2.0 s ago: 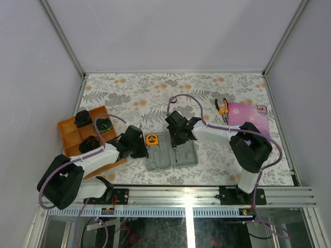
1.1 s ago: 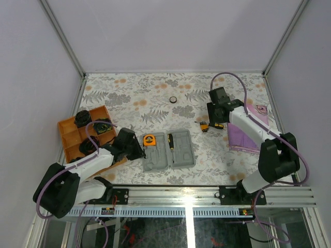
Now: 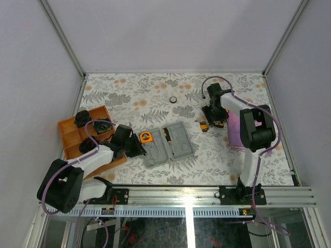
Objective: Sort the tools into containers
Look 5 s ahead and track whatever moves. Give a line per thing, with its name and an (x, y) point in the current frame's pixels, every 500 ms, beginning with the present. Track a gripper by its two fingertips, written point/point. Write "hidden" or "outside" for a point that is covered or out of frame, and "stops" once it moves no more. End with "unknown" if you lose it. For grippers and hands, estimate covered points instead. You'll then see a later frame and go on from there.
black and yellow screwdriver: (168, 140) (168, 140) (169, 139) (170, 139) (171, 139) (174, 140) stops
black and yellow screwdriver: (212, 125) (213, 125) (213, 123) (213, 122) (196, 133) (186, 142) (183, 145) (183, 147) stops
robot's right gripper: (212, 126)/(221, 123) (211, 127)/(217, 125) (211, 129)/(214, 128) (211, 123)/(214, 123) (191, 134)/(194, 134) (181, 142)/(184, 142) (181, 144)/(183, 144) (180, 148)/(183, 148) (180, 149)/(183, 149) (178, 147)/(183, 147) (182, 143)/(184, 143)

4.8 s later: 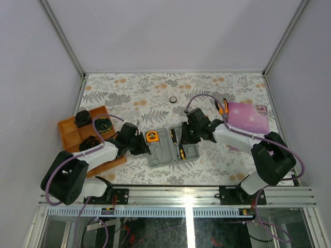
robot's right gripper: (181, 143)/(184, 143) (182, 146)/(184, 146) (180, 147)/(182, 147) (180, 147)/(182, 147) (180, 149)/(182, 149) (180, 148)/(182, 147) (181, 133)/(189, 131) (200, 132)/(211, 132) (200, 134)/(210, 134) (201, 134)/(211, 134) (200, 132)/(211, 131)

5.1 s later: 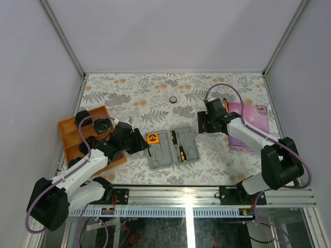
robot's left gripper: (143, 147)/(148, 145) (138, 136)/(147, 135) (134, 136)/(145, 135) (134, 136)/(145, 135) (134, 136)/(145, 135) (134, 136)/(145, 136) (133, 135)/(144, 134) (132, 135)/(144, 134) (133, 134)/(144, 134) (139, 136)/(149, 134) (132, 132)/(144, 130)
robot's right gripper: (200, 130)/(211, 129) (199, 126)/(209, 125) (199, 128)/(209, 126) (200, 128)/(209, 127) (202, 128)/(207, 127) (201, 128)/(210, 126) (200, 128)/(208, 126) (202, 128)/(208, 127) (202, 125)/(208, 124) (197, 131)/(203, 130) (179, 148)/(185, 146)

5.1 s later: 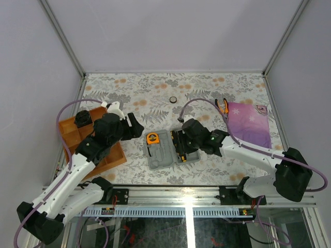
robot's left gripper: (130, 129)/(142, 127) (125, 129)/(138, 127) (125, 129)/(138, 127) (125, 129)/(138, 127) (125, 129)/(138, 128) (124, 130)/(138, 128) (128, 125)/(141, 124) (124, 126)/(137, 125) (121, 130)/(134, 128) stops
robot's right gripper: (177, 150)/(183, 148) (166, 156)/(172, 154) (164, 156)/(170, 154) (162, 156)/(171, 154) (169, 148)/(179, 144) (195, 139)/(205, 138) (198, 140)/(208, 140) (183, 114)/(192, 115) (178, 101)/(184, 102) (174, 98)/(178, 99) (175, 99)/(178, 100)

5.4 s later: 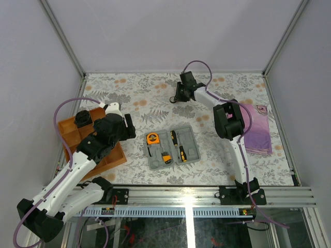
black tape roll: (173, 100) (175, 100) (176, 99) (180, 102) (187, 110) (185, 124) (170, 148) (160, 159) (155, 163) stops
robot's left gripper: (120, 130)/(133, 128) (120, 130)/(133, 128) (121, 130)/(134, 128) (122, 130)/(135, 129) (123, 131)/(137, 130) (124, 132)/(137, 130) (127, 136)/(140, 133) (133, 152)/(143, 147) (136, 155)/(146, 149) stops
robot's right gripper: (175, 100)/(178, 100) (176, 100)/(177, 100) (178, 100)/(178, 100) (184, 98)/(184, 98) (192, 112)/(193, 112) (189, 123)/(190, 123) (172, 146)/(173, 146) (163, 157)/(163, 157) (159, 161)/(159, 161) stops

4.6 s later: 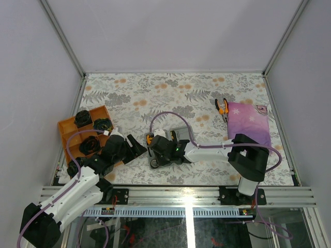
robot's left gripper: (137, 154)/(146, 149) (137, 155)/(146, 149) (140, 157)/(147, 153) (144, 162)/(149, 160) (147, 163)/(152, 161) (148, 162)/(152, 161) (149, 162)/(152, 161) stops

